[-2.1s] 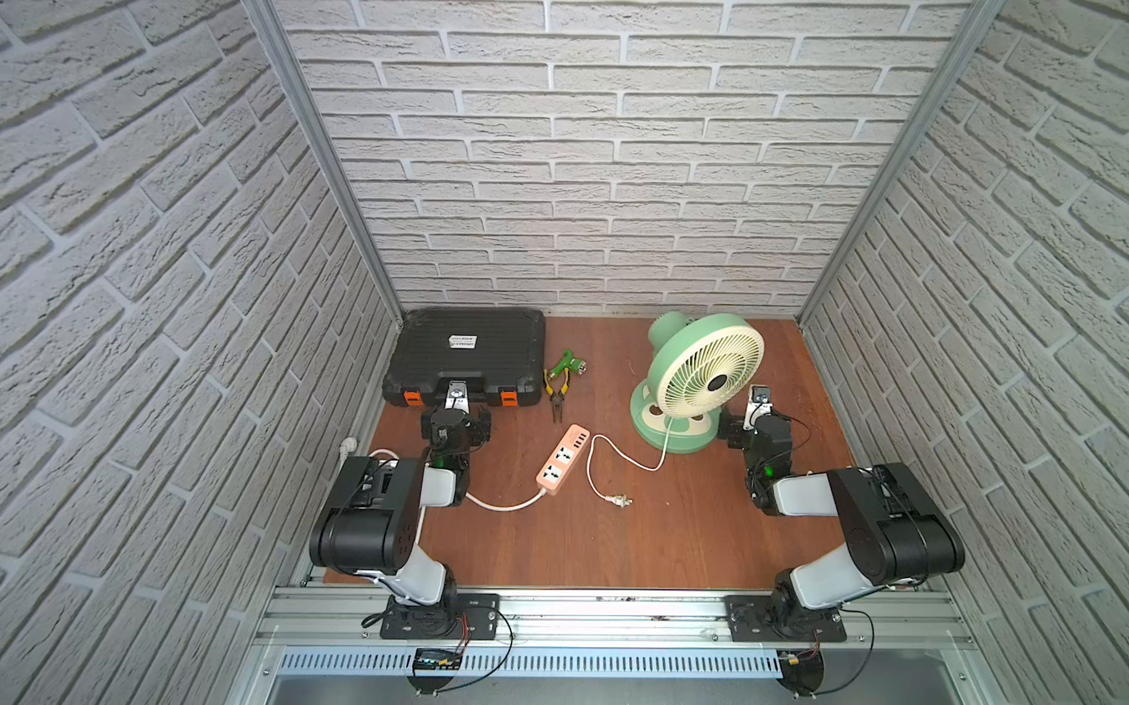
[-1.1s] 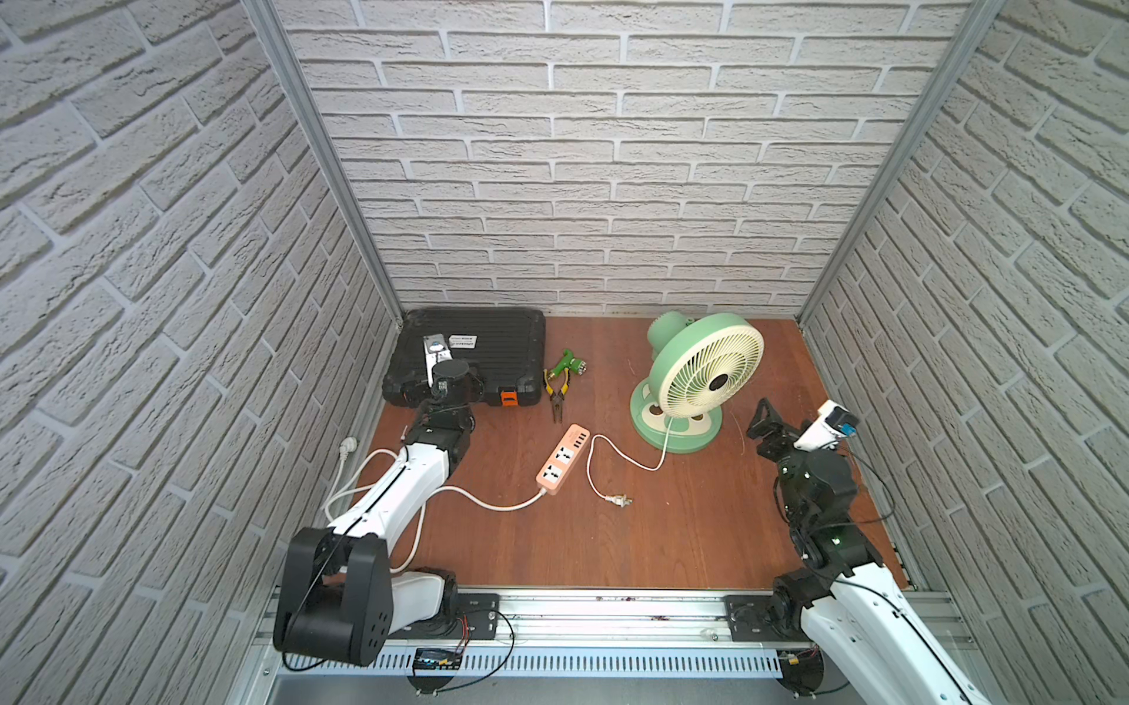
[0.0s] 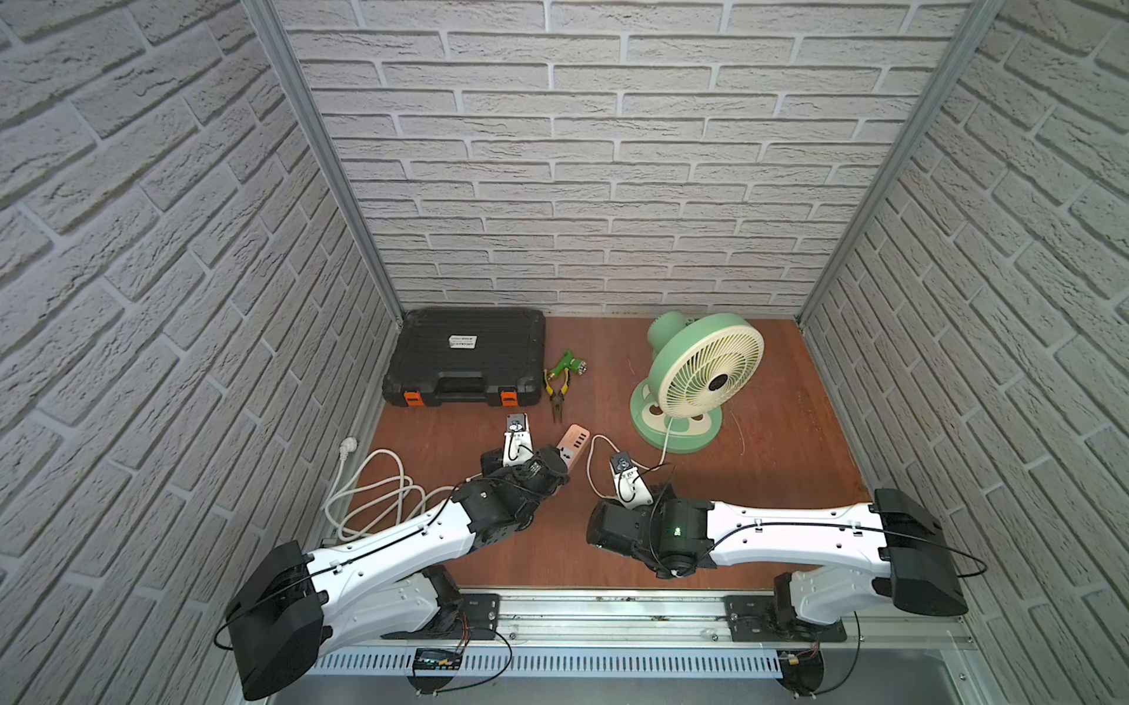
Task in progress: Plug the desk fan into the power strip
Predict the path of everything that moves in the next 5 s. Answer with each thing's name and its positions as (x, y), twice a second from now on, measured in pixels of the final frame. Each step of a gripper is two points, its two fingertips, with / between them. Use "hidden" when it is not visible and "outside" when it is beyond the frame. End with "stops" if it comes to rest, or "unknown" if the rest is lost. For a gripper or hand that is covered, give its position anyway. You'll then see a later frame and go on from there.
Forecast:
white fan plug: (619, 501) (619, 501) (619, 501) (619, 501) (619, 501) (619, 501) hidden (636, 476) stops
robot's left gripper: (503, 455)/(548, 446) (503, 455)/(546, 445) (495, 467)/(536, 454) (499, 467)/(538, 452) (506, 468)/(545, 454) (512, 466)/(551, 455) (545, 454)/(582, 452) (590, 462)/(624, 469) (624, 476)/(652, 489) (631, 475)/(650, 484) (634, 473)/(649, 480)
robot's right gripper: (605, 507)/(651, 489) (603, 484)/(648, 471) (582, 484)/(617, 475) (579, 492)/(605, 484) (589, 484)/(596, 483) (600, 480)/(602, 480) (621, 460)/(622, 460) (632, 448)/(633, 448) (637, 439)/(637, 440) stops

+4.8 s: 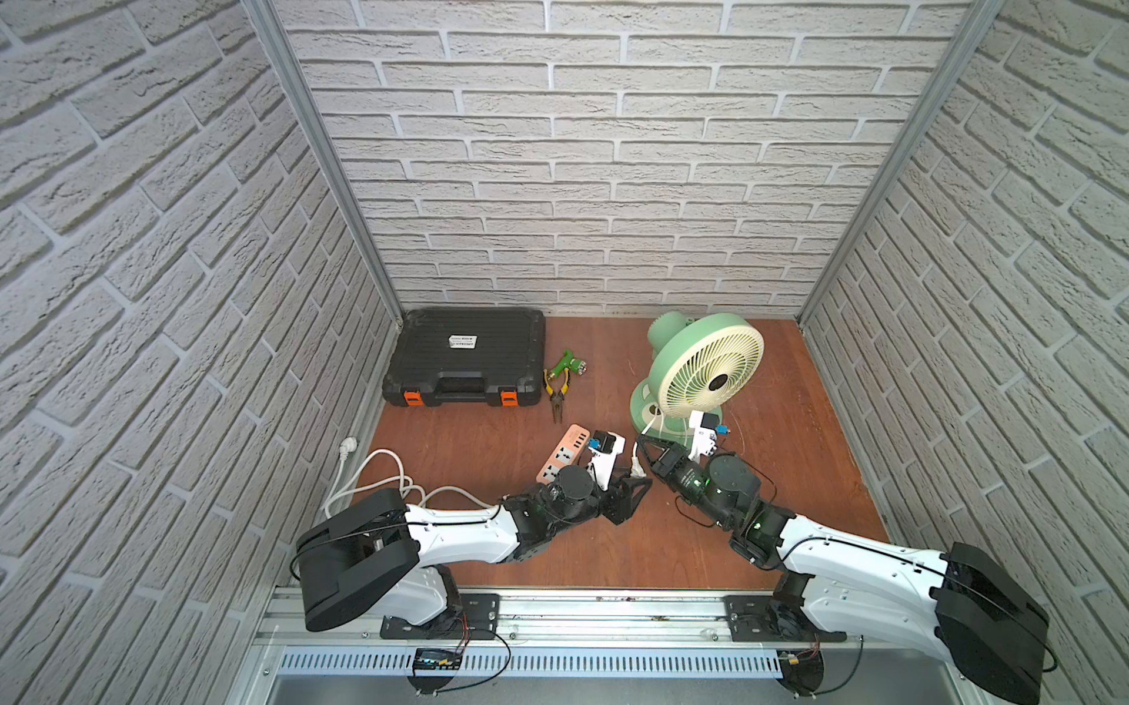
robot's left gripper: (633, 474)/(650, 481) (639, 476)/(648, 480) (637, 475)/(647, 481) (630, 459)/(638, 468) (634, 471)/(641, 480) (630, 472)/(637, 482) (631, 470)/(638, 481) (631, 470)/(638, 481) (631, 469)/(638, 481) (628, 464)/(638, 481) (582, 424)/(620, 454)
robot's right gripper: (638, 437)/(638, 438) (645, 438)/(646, 439) (647, 438)/(652, 444) (640, 444)/(658, 442) (638, 466)/(653, 462) (635, 466)/(645, 463) (629, 469)/(638, 467) (630, 466)/(640, 464) (632, 465)/(639, 464) (634, 465)/(639, 464) (649, 452)/(654, 452)

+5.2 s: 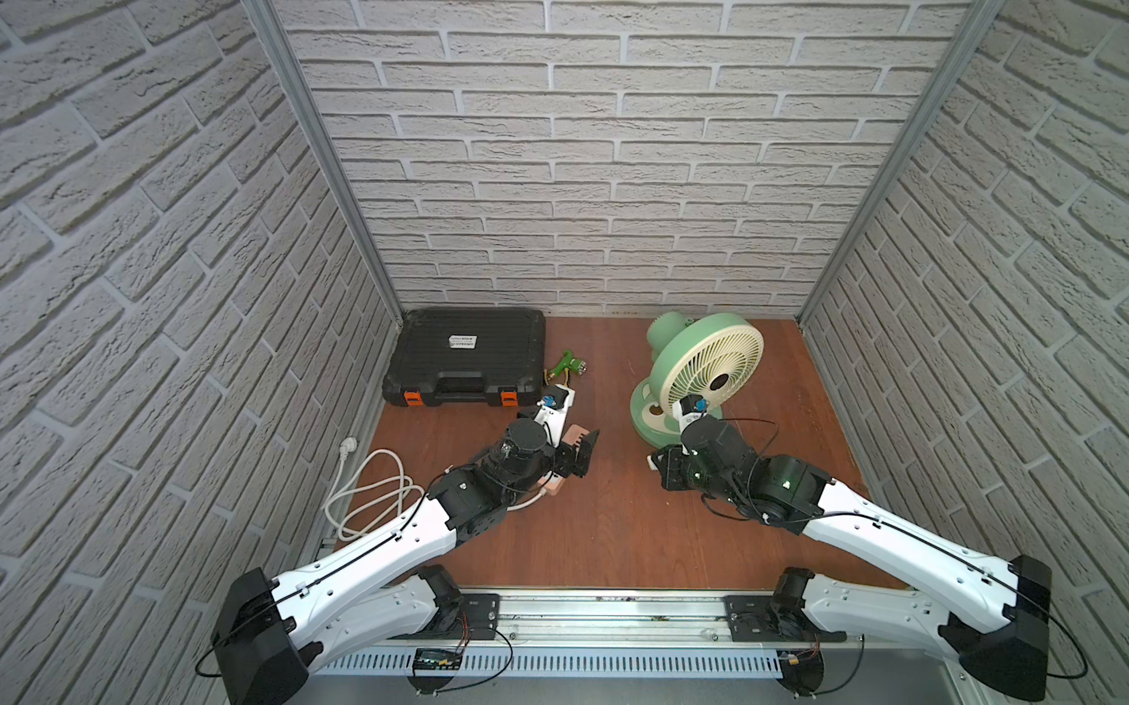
robot's left gripper: (554, 414)/(596, 429) (517, 430)/(557, 422) (515, 445)/(553, 433) (523, 459)/(552, 445) (534, 479)/(569, 469) (538, 482)/(573, 481) (549, 485)/(582, 487) (556, 483)/(582, 482) (552, 485)/(589, 487) (556, 492)/(579, 493) (563, 485)/(584, 483)
robot's right gripper: (653, 456)/(659, 456) (636, 460)/(642, 460) (631, 458)/(638, 458) (623, 453)/(630, 453) stops

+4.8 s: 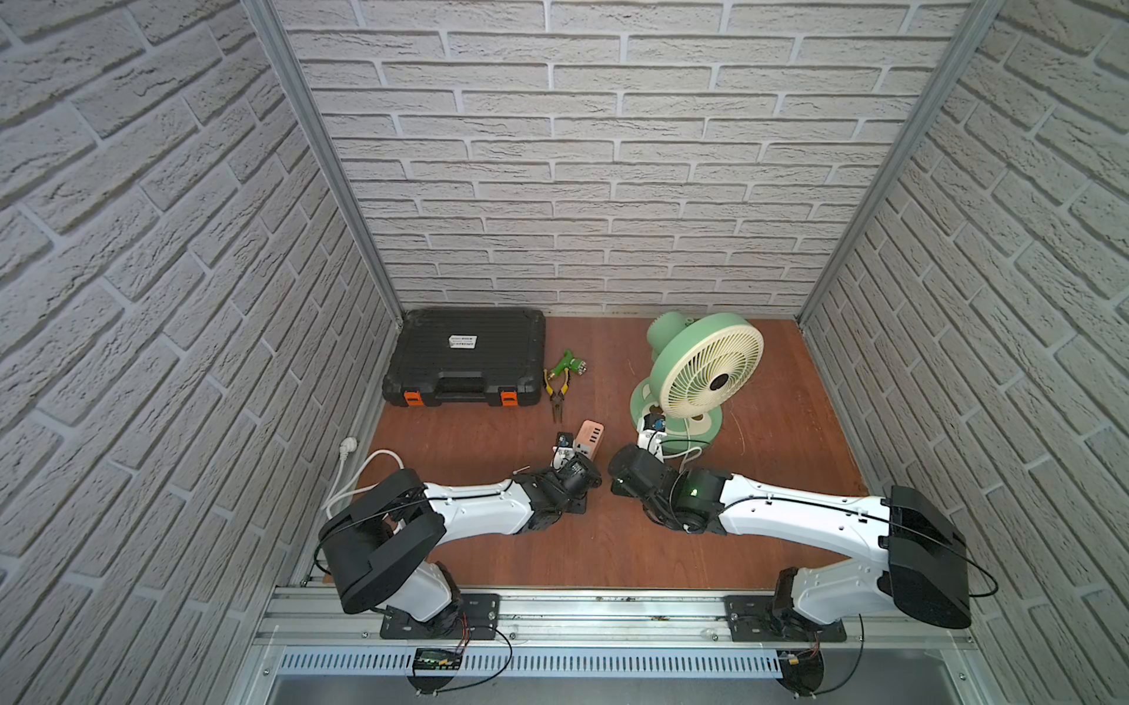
robot's right gripper: (621, 461)/(627, 462) (611, 459)/(617, 460) (600, 448)/(605, 449) (591, 445)/(596, 447) (588, 438)/(594, 439) (587, 447)/(593, 448) (584, 441)/(590, 442) (584, 437)/(591, 438) stops

